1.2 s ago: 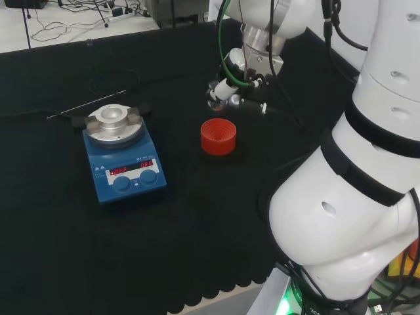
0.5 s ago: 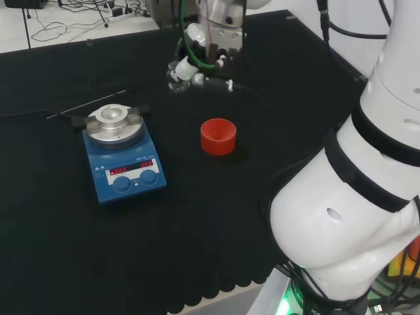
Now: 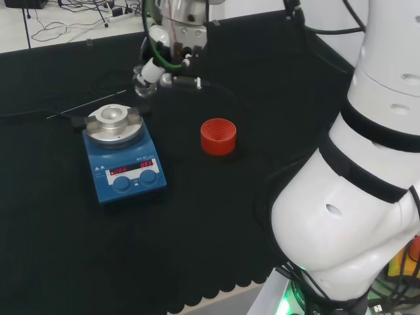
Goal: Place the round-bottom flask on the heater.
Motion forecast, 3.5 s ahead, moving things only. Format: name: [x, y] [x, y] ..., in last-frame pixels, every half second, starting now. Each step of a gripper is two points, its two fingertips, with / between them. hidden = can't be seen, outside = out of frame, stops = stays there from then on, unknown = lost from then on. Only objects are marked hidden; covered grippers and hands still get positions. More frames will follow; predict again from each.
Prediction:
clear glass round-bottom flask: [144, 83] [132, 90] [120, 97] [108, 104] [108, 105] stops
robot gripper: [135, 78]/[144, 87] [123, 84]/[132, 93] [111, 91]/[120, 99] [98, 97]/[108, 105] [99, 97]/[109, 105] [100, 95]/[110, 103] [101, 92]/[112, 100] [114, 95]/[125, 103]

